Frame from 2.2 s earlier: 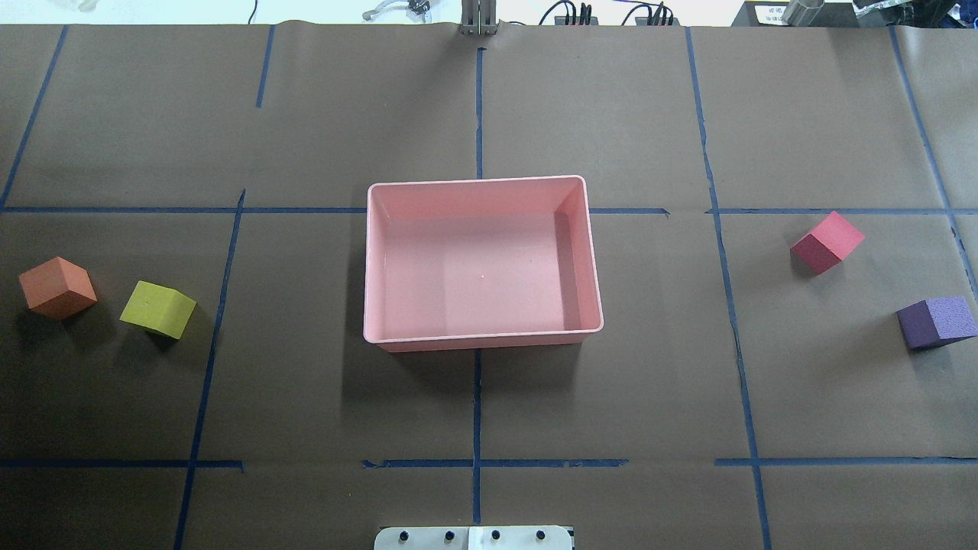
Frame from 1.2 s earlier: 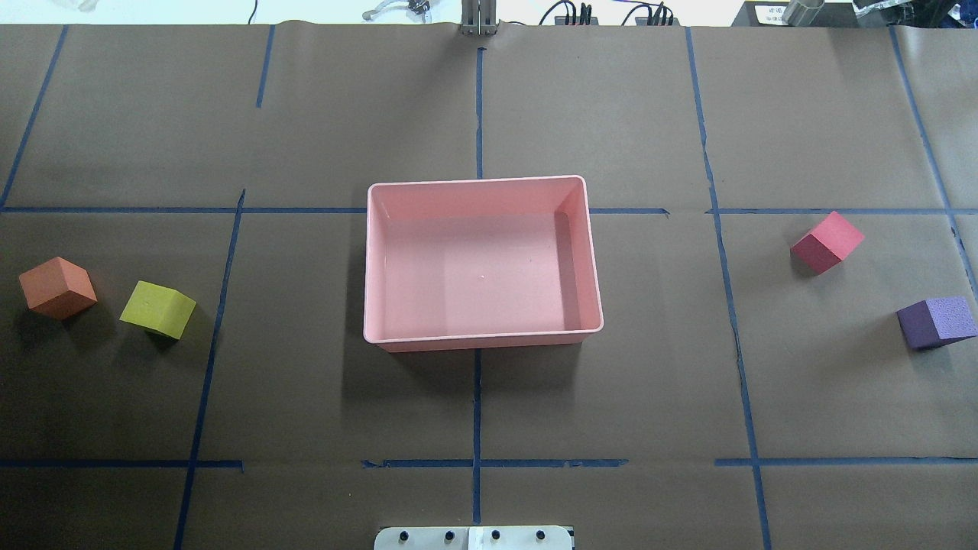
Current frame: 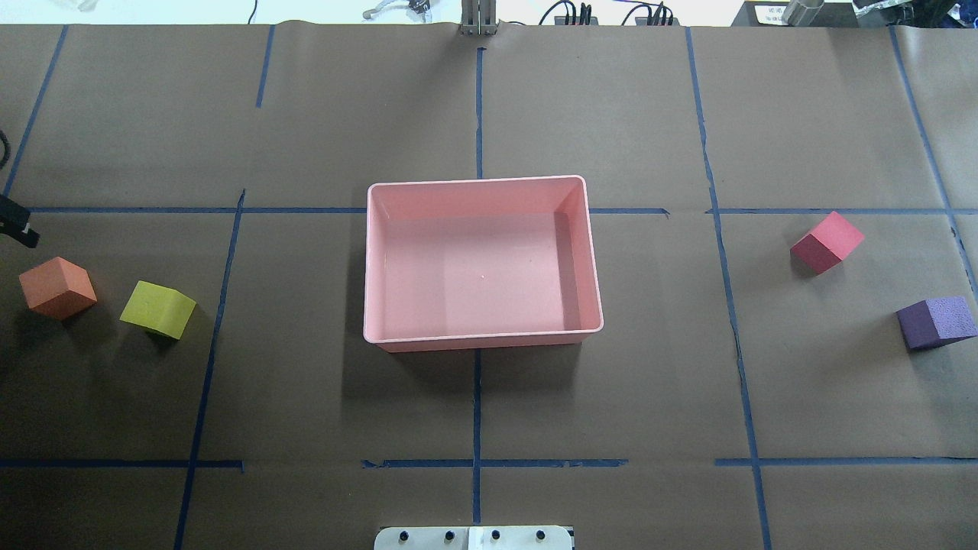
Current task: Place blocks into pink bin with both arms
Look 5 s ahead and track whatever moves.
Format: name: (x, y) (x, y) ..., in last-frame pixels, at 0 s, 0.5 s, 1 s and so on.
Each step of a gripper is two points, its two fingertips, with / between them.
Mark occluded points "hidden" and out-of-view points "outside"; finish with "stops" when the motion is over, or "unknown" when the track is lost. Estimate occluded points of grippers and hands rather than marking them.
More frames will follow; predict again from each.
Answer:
orange block: (58, 287) (58, 288) (56, 289) (90, 282) (196, 259) (302, 235) (378, 258) (439, 304) (455, 310) stops
robot's left gripper: outside/(52, 251) (7, 288)/(69, 281) (12, 304)/(74, 297) (51, 289)/(88, 285) (147, 226)/(182, 215) (317, 240)/(352, 226) (389, 264)/(426, 250) (385, 265)/(443, 245) (386, 264)/(444, 244) (387, 264)/(445, 244) (368, 259)/(426, 238)
robot's right gripper: outside outside outside outside (976, 227)/outside (919, 228)/(972, 227) (870, 230)/(924, 231) (826, 232)/(880, 228) (801, 239)/(845, 217) (817, 246)/(855, 217) (830, 259)/(863, 229)

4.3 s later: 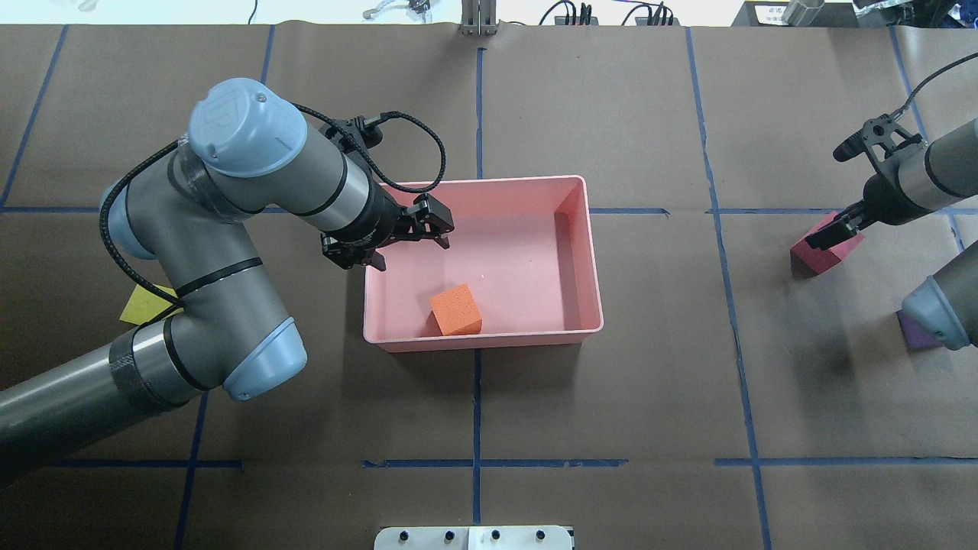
yellow block: (157, 309) (157, 309) (157, 309) (157, 309) (157, 309) (157, 309) (157, 309) (157, 309) (157, 309) (157, 312) (230, 287)
red block: (827, 243) (827, 243) (822, 235) (811, 214) (693, 190) (581, 225) (539, 273) (516, 309) stops
robot's left gripper: (387, 264)/(445, 244) (382, 262)/(440, 241) (325, 245)/(383, 224) (221, 261)/(279, 258) (138, 288)/(188, 311) (113, 276)/(159, 305) (115, 274)/(164, 297) (125, 276)/(177, 293) (125, 280)/(177, 295) (136, 292)/(186, 305) (178, 296)/(209, 299)
robot's right gripper: (811, 241)/(850, 214) (828, 257)/(864, 225) (825, 252)/(849, 231) (805, 225)/(832, 209) (702, 187)/(736, 184) (571, 235)/(607, 236) (524, 274)/(573, 274) (524, 264)/(581, 265) (549, 226)/(608, 232) (639, 157)/(697, 175) (776, 175)/(835, 197)

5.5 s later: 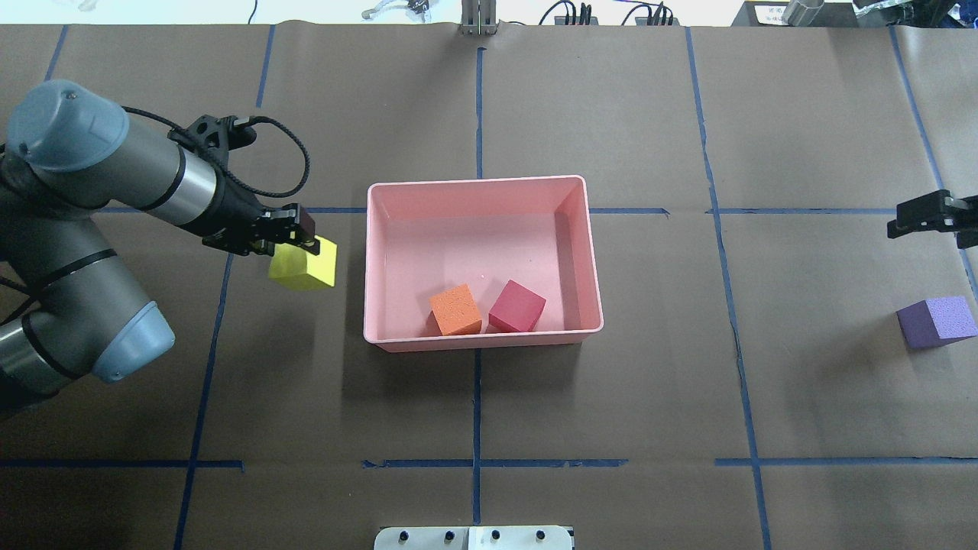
yellow block: (303, 263) (368, 231) (405, 223) (405, 233) (405, 243) stops
purple block: (937, 322) (937, 322) (937, 322) (937, 322) (937, 322) (937, 322) (938, 322) (935, 320) (927, 315) (918, 309) (794, 274)
robot's left gripper: (287, 255)/(316, 250) (367, 224)/(397, 214) (387, 219)/(425, 207) (378, 215)/(431, 198) (378, 214)/(432, 198) (378, 214)/(432, 198) (380, 210)/(434, 193) (348, 178)/(403, 157) (255, 172)/(308, 155) (89, 178)/(142, 179) outside/(1, 208)
robot's right gripper: (888, 229)/(953, 239) (949, 272)/outside outside outside (961, 316)/outside (932, 314)/outside (930, 317)/outside (929, 321)/outside (927, 324)/(968, 320) (886, 292)/(918, 291) (800, 246)/(831, 250)

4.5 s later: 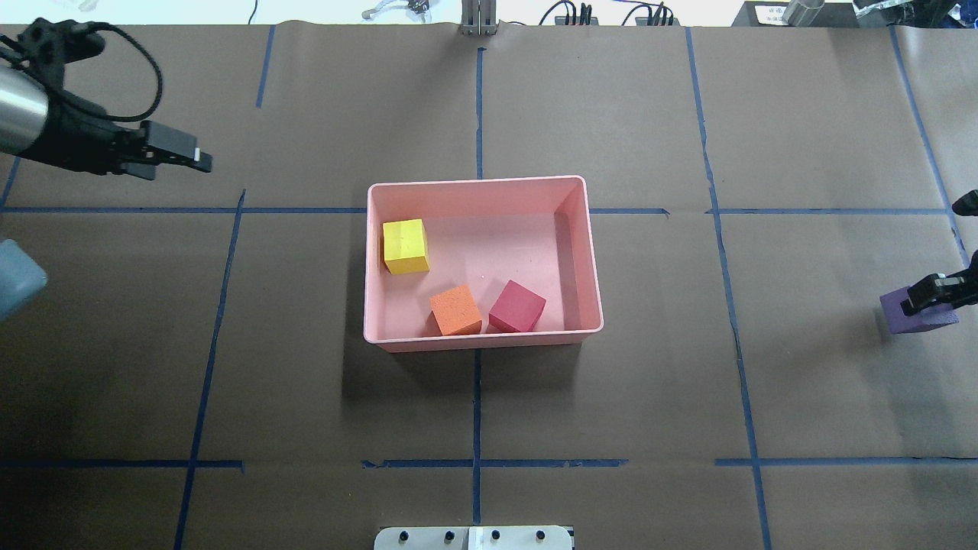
purple block: (918, 309) (794, 274) (670, 239) (607, 234) (575, 244) (542, 254) stops
robot's left gripper: (89, 178)/(142, 179) outside/(1, 208) outside outside outside outside outside outside outside outside outside
robot's right gripper: (886, 292)/(918, 291) (800, 246)/(831, 250) (654, 218)/(686, 230) (542, 247)/(577, 260) (502, 254)/(552, 271) (523, 226)/(581, 248) (631, 206)/(690, 230) (758, 229)/(821, 242) (934, 242)/outside outside outside

